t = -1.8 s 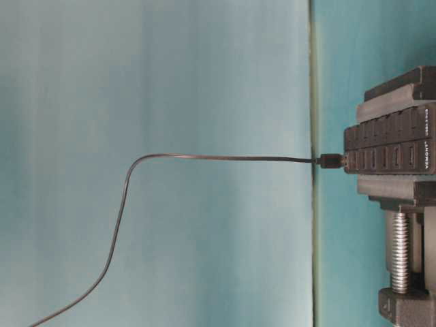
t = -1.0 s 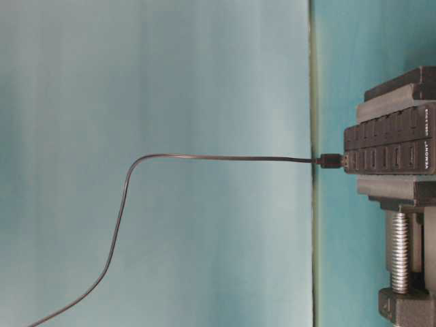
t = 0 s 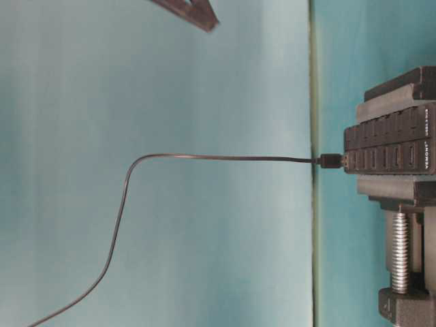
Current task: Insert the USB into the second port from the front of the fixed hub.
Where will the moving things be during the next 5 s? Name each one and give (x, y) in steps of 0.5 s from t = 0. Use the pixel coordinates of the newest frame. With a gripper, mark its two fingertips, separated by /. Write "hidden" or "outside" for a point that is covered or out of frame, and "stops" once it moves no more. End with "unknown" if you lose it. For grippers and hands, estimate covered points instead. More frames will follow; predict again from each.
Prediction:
robot's right gripper: (211, 14)/(210, 15) (253, 62)/(252, 62) (286, 106)/(285, 106) (302, 128)/(301, 128) (308, 131)/(307, 131) (322, 134)/(313, 133) (334, 142)/(305, 139) (336, 161)/(308, 155) (332, 163)/(309, 158) (327, 161)/(318, 159) (324, 159)/(322, 159)

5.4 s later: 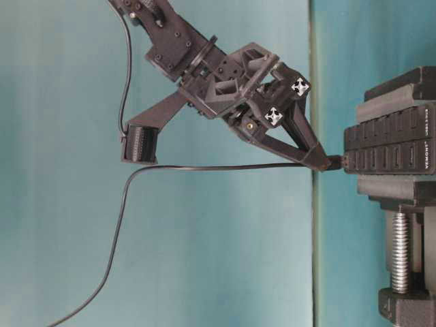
black USB plug: (332, 163) (295, 164) (276, 164) (282, 166) (290, 171) (297, 170) (344, 166) (366, 156) (370, 157) (371, 162) (372, 162)
robot's right gripper: (324, 160)/(322, 160) (291, 162)/(289, 161) (264, 158)/(263, 158) (274, 159)/(273, 159) (277, 164)/(276, 164) (282, 163)/(281, 163) (325, 161)/(323, 161) (353, 150)/(351, 150) (355, 151)/(353, 151) (358, 154)/(357, 154) (364, 148)/(363, 148)

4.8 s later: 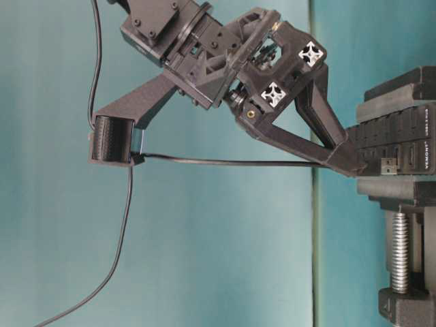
black USB plug: (371, 166) (373, 157) (374, 153) (376, 151) (378, 154) (380, 157) (382, 157) stops
robot's right gripper: (362, 154)/(360, 154) (362, 143)/(360, 143) (364, 139)/(362, 139) (363, 136)/(361, 136) (366, 145)/(364, 145) (370, 141)/(368, 141) (378, 138)/(376, 138) (385, 136)/(383, 136) (390, 135)/(388, 135) (387, 134)/(382, 135) (401, 147)/(363, 148)

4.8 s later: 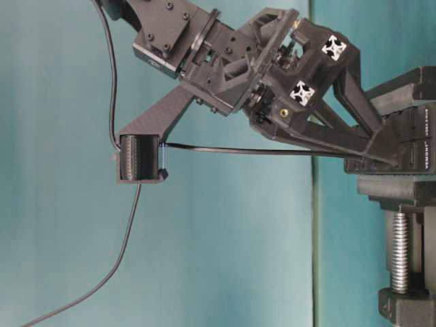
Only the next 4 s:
robot's right gripper: (402, 141)/(370, 142) (401, 147)/(364, 148) (380, 142)/(346, 144) (329, 109)/(305, 117) (292, 86)/(276, 98) (273, 60)/(262, 77) (279, 56)/(267, 73) (277, 59)/(266, 76) (284, 55)/(271, 72)

